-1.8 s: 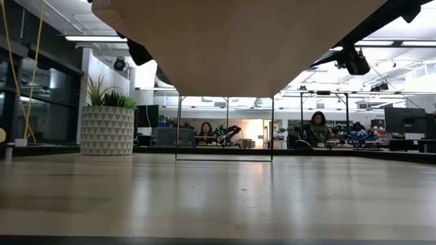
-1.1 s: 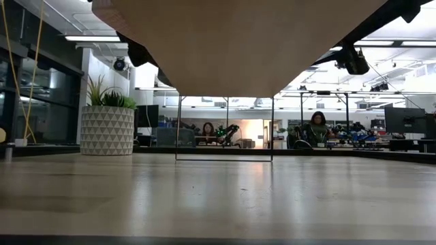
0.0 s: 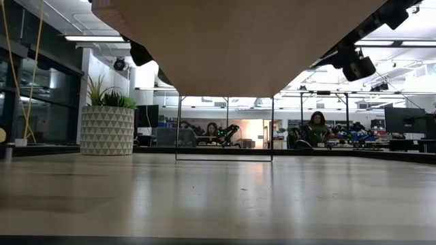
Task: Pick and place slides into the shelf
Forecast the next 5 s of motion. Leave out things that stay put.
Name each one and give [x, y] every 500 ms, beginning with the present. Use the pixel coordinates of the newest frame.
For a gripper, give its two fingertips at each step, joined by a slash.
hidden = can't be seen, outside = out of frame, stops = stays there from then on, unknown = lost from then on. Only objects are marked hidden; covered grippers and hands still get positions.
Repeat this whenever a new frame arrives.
robot's left gripper: [176, 46]/[176, 46] [176, 46]/[176, 46] [176, 46]/[176, 46] [176, 47]/[176, 47] [176, 47]/[176, 47] [176, 45]/[176, 45] [173, 40]/[173, 40] [132, 13]/[132, 13] outside outside outside
robot's right gripper: [304, 48]/[313, 65] [295, 59]/[305, 75] [288, 63]/[295, 75] [288, 70]/[292, 76] [286, 73]/[290, 79] [283, 71]/[291, 82] [294, 65]/[301, 76] [301, 55]/[307, 65] [304, 50]/[309, 62] [307, 45]/[311, 57] [309, 44]/[312, 57]

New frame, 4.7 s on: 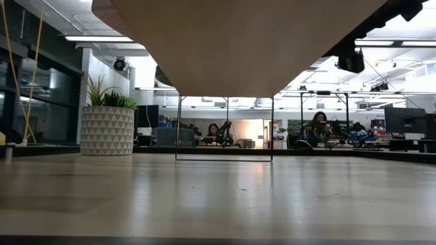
dark green slide sandal: hidden hidden hidden hidden hidden hidden hidden hidden hidden [24, 53] [44, 29]
robot's right gripper: [308, 44]/[312, 57] [308, 42]/[312, 56] [298, 38]/[301, 50] [296, 36]/[300, 48] [297, 33]/[300, 46] [297, 33]/[301, 46] [298, 34]/[302, 47] [298, 34]/[302, 47] [299, 34]/[302, 47] [299, 33]/[302, 46] [298, 20]/[300, 34]

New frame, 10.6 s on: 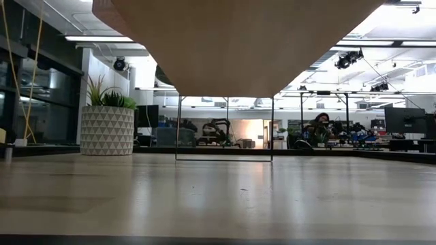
robot's left gripper: outside outside [169, 0]/outside [157, 8]/outside outside [134, 5]/[132, 1] outside [132, 4]/[131, 3] [132, 1]/[132, 0] [135, 1]/[134, 0] [137, 1]/[136, 0]

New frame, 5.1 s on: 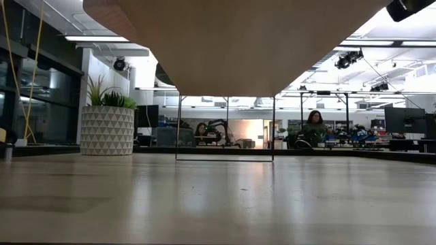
robot's left gripper: [137, 1]/outside [137, 2]/[137, 1] [137, 2]/[136, 1] [138, 3]/[137, 2] [143, 1]/[143, 1] [145, 1]/[144, 0] outside outside outside stops
robot's right gripper: outside [318, 14]/[319, 15] [320, 22]/[321, 23] [316, 31]/[317, 32] [312, 37]/[312, 38] [311, 39]/[312, 40] [310, 41]/[311, 42] [306, 40]/[313, 49] [307, 44]/[318, 58] [309, 45]/[321, 60] [328, 54]/[335, 61]

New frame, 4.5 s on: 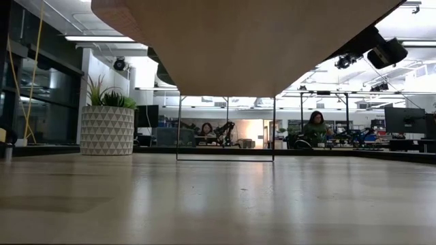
dark green slide sandal: [192, 52] [192, 52] [191, 51] [187, 50] [186, 50] [186, 50] [186, 50] [185, 49] stops
robot's left gripper: [149, 0]/outside [149, 2]/[148, 1] [149, 2]/[148, 1] [150, 0]/outside [150, 0]/outside [136, 13]/[135, 12] outside outside outside outside [120, 4]/[119, 3]
robot's right gripper: [309, 45]/[321, 60] [328, 54]/[335, 61] [335, 51]/[336, 51] [332, 51]/[332, 51] [326, 43]/[326, 43] [329, 53]/[329, 53] [330, 54]/[330, 54] [328, 59]/[328, 59] [324, 57]/[324, 57] [320, 53]/[320, 53] [325, 60]/[325, 60]

